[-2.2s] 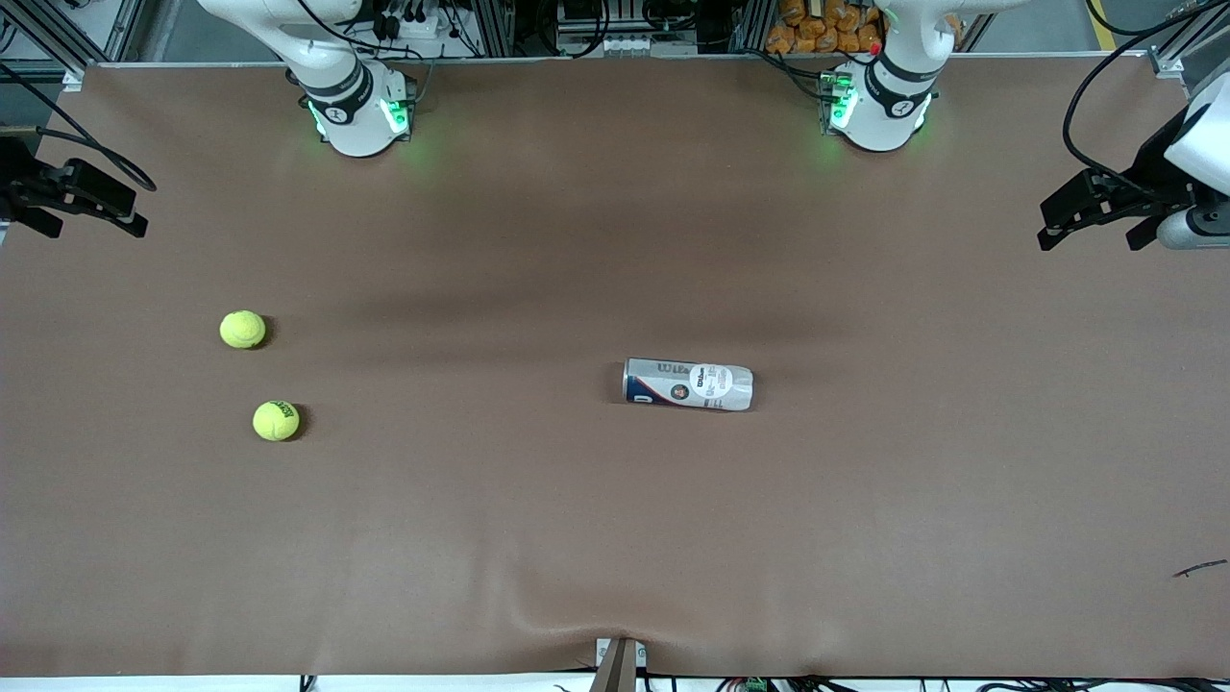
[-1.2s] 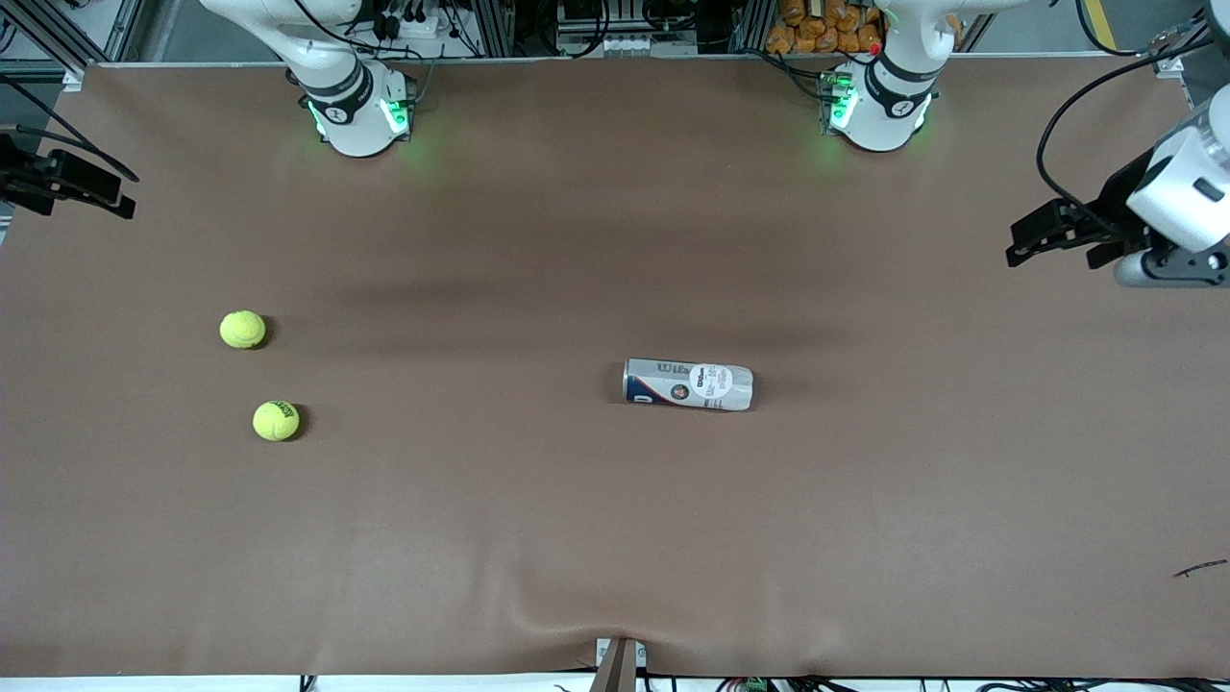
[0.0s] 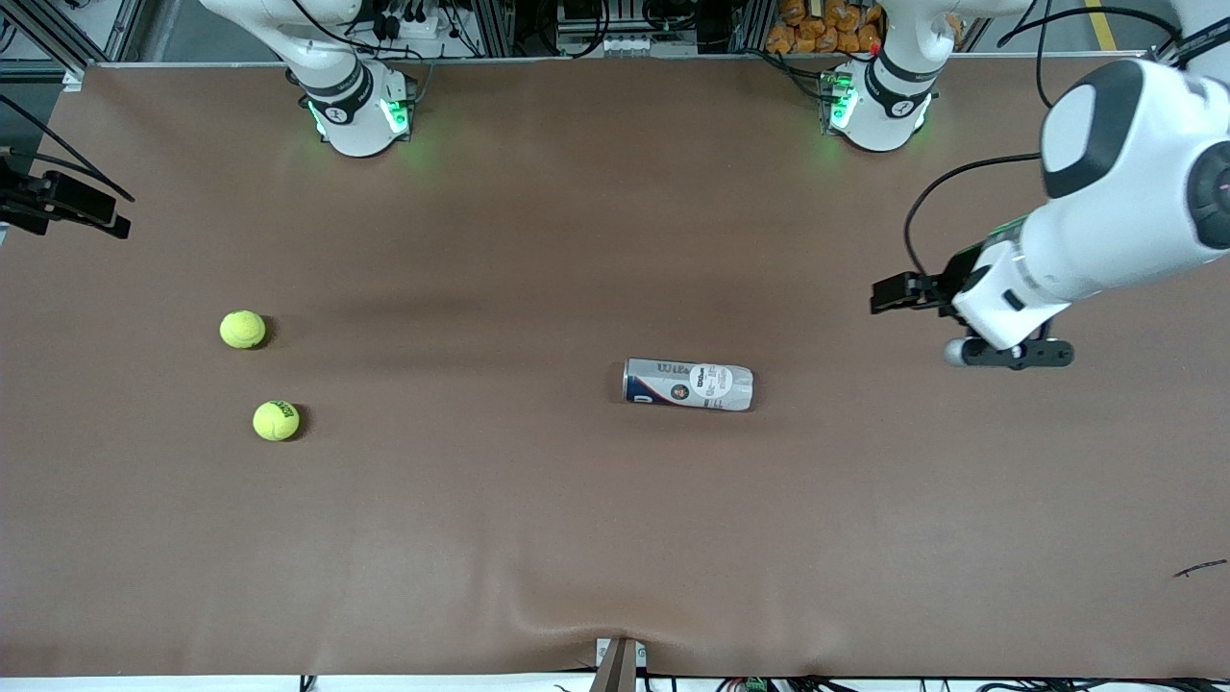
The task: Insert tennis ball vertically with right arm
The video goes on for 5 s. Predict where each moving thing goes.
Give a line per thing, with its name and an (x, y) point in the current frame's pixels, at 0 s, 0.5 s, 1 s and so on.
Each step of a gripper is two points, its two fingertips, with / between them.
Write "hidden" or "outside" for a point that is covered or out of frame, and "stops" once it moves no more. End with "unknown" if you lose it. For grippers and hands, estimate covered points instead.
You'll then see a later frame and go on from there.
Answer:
robot's left gripper: (876, 307)/(939, 309) (817, 328)/(878, 319) (767, 356)/(820, 328) (712, 370)/(757, 329) (685, 386)/(718, 339) (677, 390)/(707, 344) (700, 402)/(722, 352) (700, 398)/(714, 347) (692, 405)/(700, 355) (687, 406)/(693, 357) (681, 400)/(689, 352)
robot's right gripper: (50, 227)/(126, 231) (28, 223)/(105, 228) (19, 218)/(96, 224) (29, 226)/(106, 231) (56, 261)/(129, 265) (61, 270)/(133, 274) (66, 270)/(139, 274) (82, 265)/(155, 267) (94, 260)/(162, 264) (80, 285)/(147, 292) (106, 287)/(173, 291)

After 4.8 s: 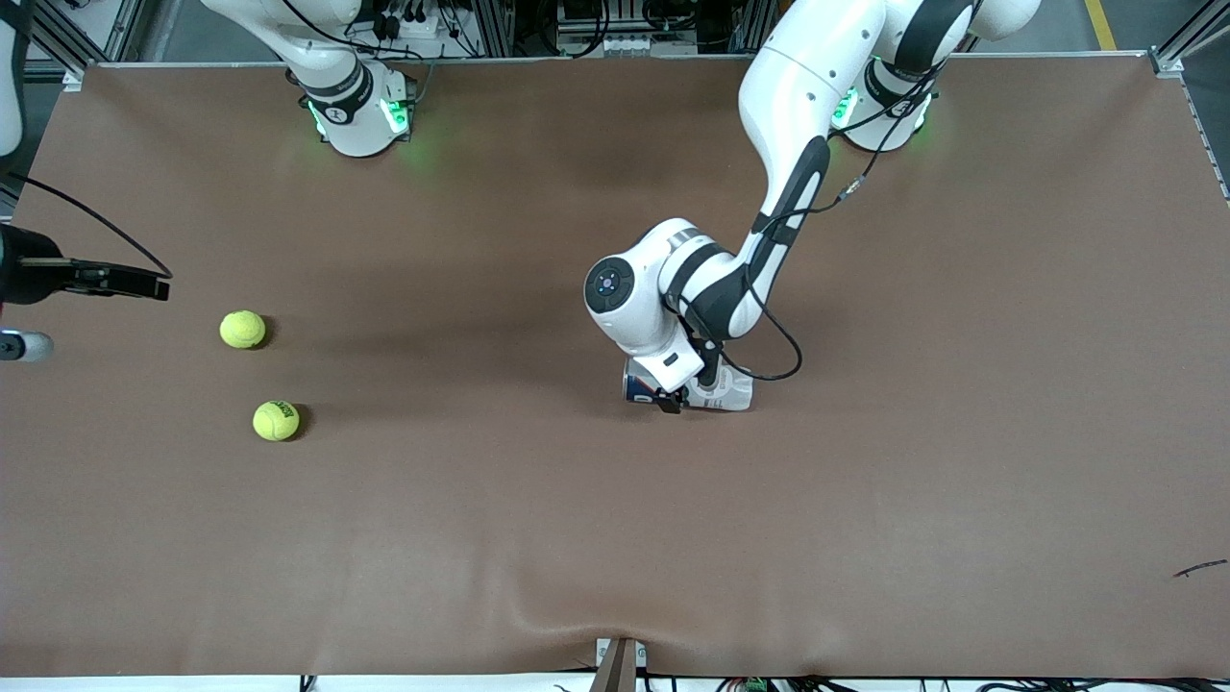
tennis ball can: (688, 384) (688, 382) (690, 379) (690, 380) (675, 386) (639, 374) (608, 371) (588, 369) (587, 383) (579, 388) (557, 377)
yellow tennis ball: (275, 419) (275, 419) (275, 419) (275, 419) (275, 419) (275, 419) (275, 419) (275, 419) (267, 424) (249, 417) (216, 392)
robot's left gripper: (683, 401)/(690, 353) (681, 399)/(689, 351) (682, 395)/(689, 355) (683, 396)/(690, 363) (664, 404)/(675, 364) (631, 399)/(643, 355) (603, 405)/(613, 356) (578, 406)/(586, 353) (573, 419)/(576, 364) (566, 424)/(564, 374) (543, 405)/(542, 359)
robot's right gripper: (96, 287)/(163, 292) (126, 285)/(193, 291) (132, 292)/(198, 298) (146, 306)/(210, 312) (184, 367)/(243, 373) (220, 419)/(271, 430) (231, 420)/(278, 433) (251, 409)/(295, 423) (263, 412)/(293, 422) (226, 419)/(259, 430) (196, 387)/(235, 396)

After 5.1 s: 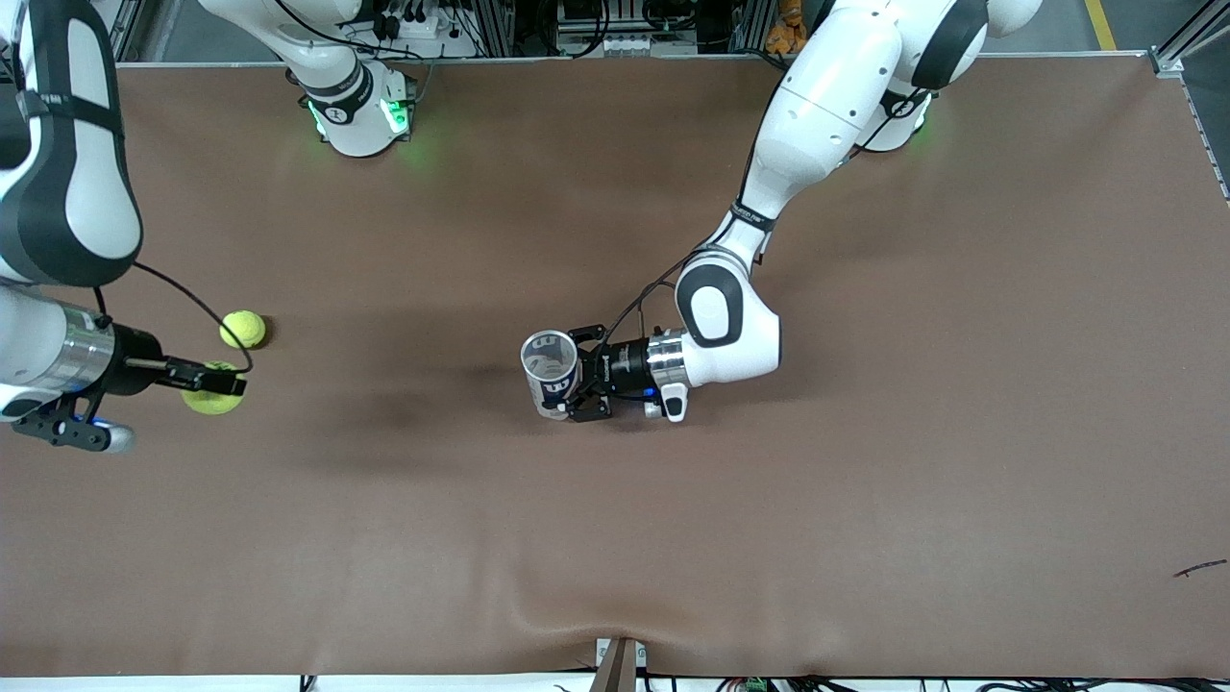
yellow tennis ball: (211, 388) (322, 367) (441, 345) (503, 340) (541, 342) (544, 356) (549, 378) stops
robot's right gripper: (203, 380)/(241, 388) (303, 365)/(339, 377) (437, 330)/(473, 349) (505, 322)/(536, 346) (534, 320)/(564, 346) (525, 318)/(565, 353) (496, 328)/(537, 368) (334, 344)/(382, 381) (218, 355)/(266, 377) (197, 328)/(243, 342) (217, 312)/(260, 324)

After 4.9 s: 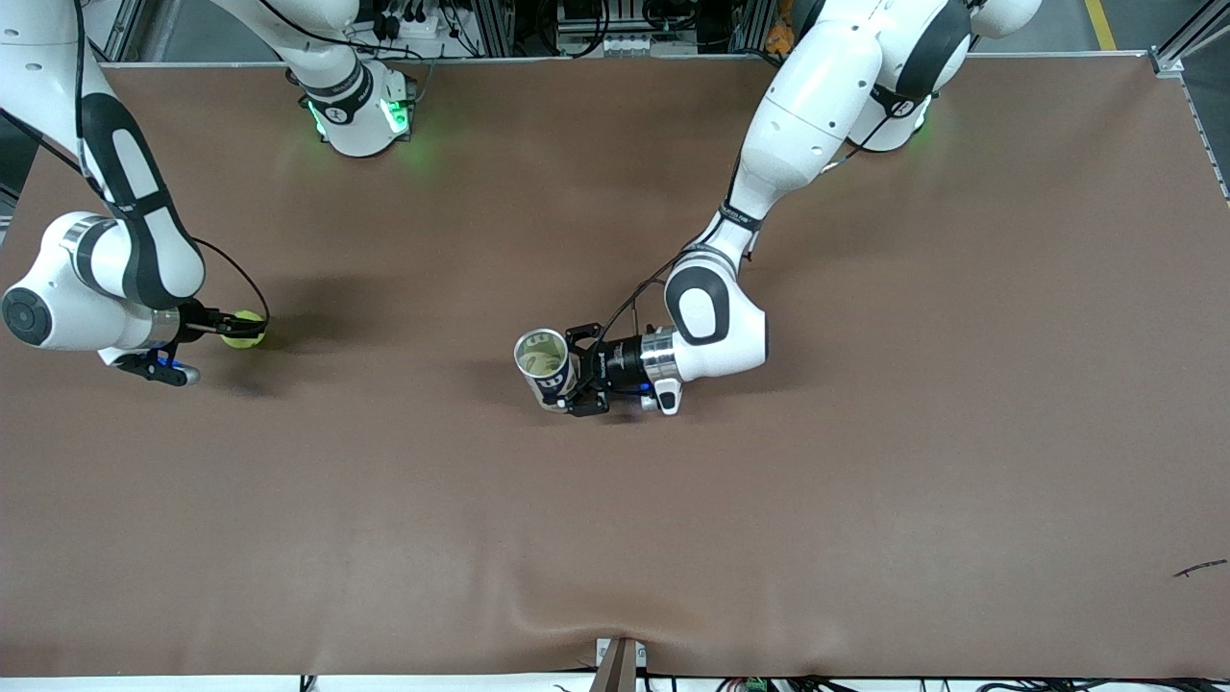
yellow tennis ball: (242, 329) (237, 329) (228, 345) (297, 365) (423, 368) (508, 370) (544, 352) (546, 357) (548, 365) stops
robot's right gripper: (215, 313)/(259, 325) (221, 316)/(259, 327) (218, 334)/(249, 341) (254, 359)/(289, 372) (419, 352)/(449, 377) (503, 352)/(531, 382) (532, 331)/(561, 360) (529, 326)/(564, 362) (513, 333)/(554, 375) (423, 353)/(475, 383) (276, 355)/(331, 367)

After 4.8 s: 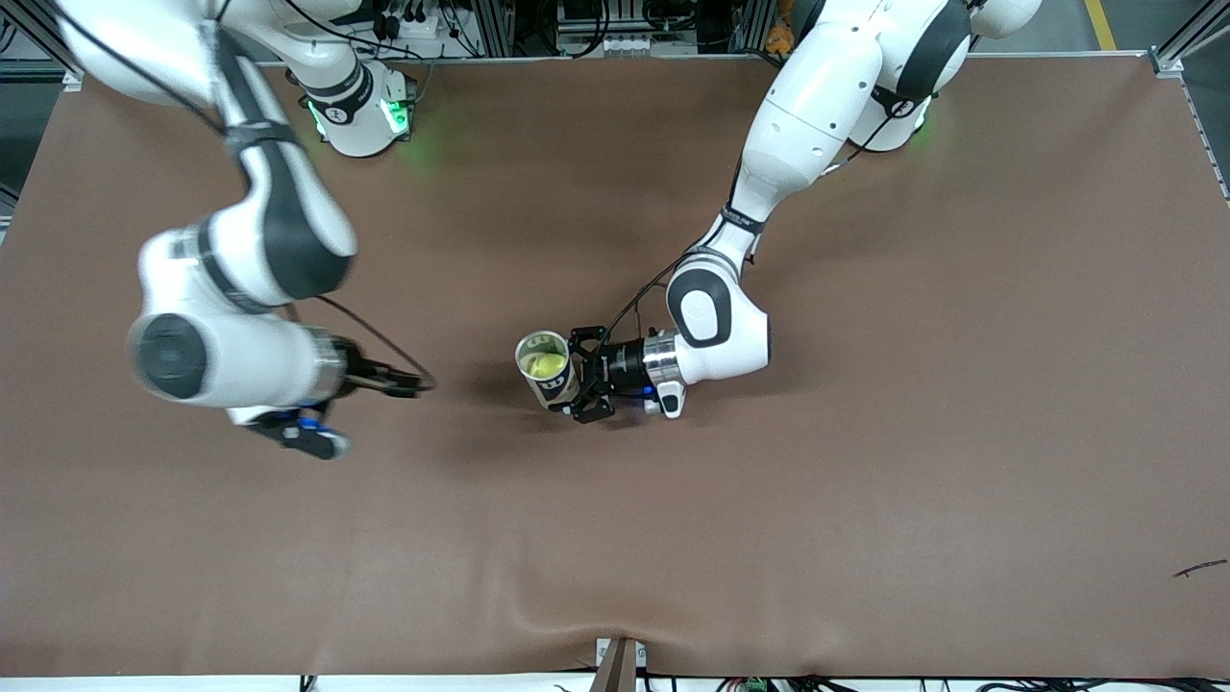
robot's left gripper: (549, 407)/(548, 356) (552, 408)/(552, 357) (560, 411)/(563, 360) (579, 425)/(583, 373) (610, 429)/(620, 378) (660, 429)/(680, 382) (745, 430)/(775, 387) (818, 430)/(858, 395) (863, 434)/(910, 404) (943, 422)/(1001, 405) (1004, 348)/(1072, 333)
robot's right gripper: (358, 360)/(413, 381) (216, 328)/(275, 332) (112, 283)/(178, 278) (74, 239)/(150, 238) (54, 237)/(131, 240) (55, 244)/(133, 246) (59, 251)/(136, 253) (44, 249)/(123, 251) stops

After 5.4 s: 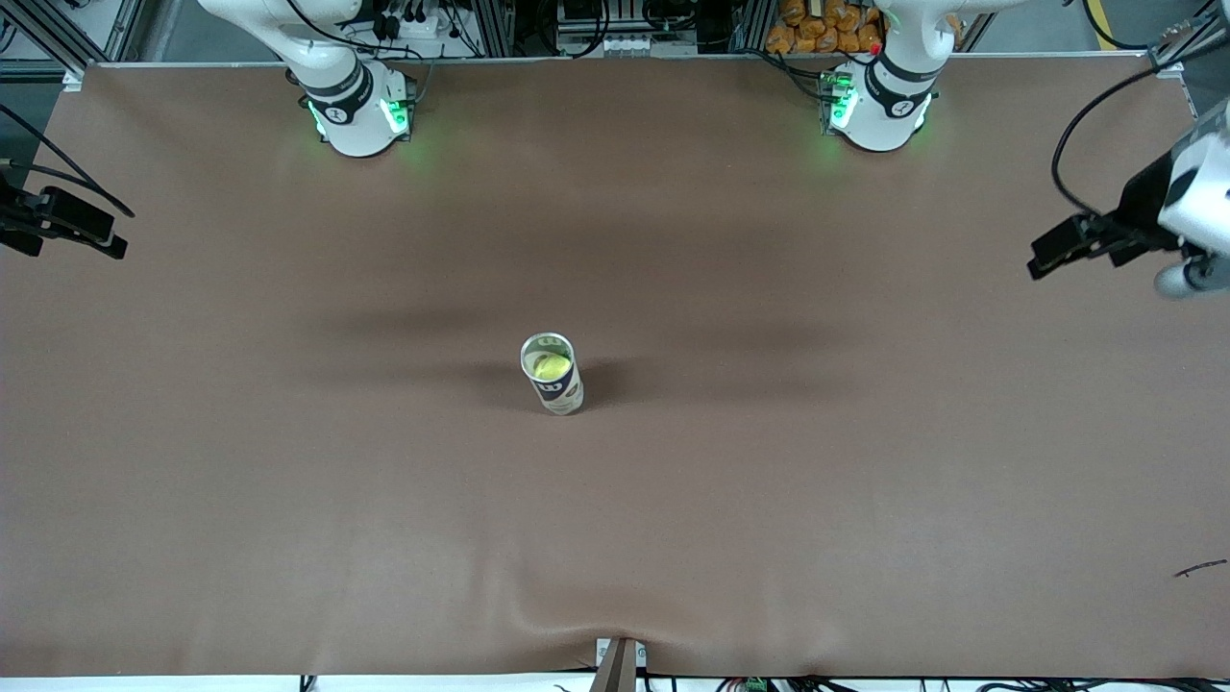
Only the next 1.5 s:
robot's left gripper: (1033, 276)/(1106, 263) (1062, 277)/(1135, 264) (1067, 279)/(1145, 271) (1070, 272)/(1150, 266)

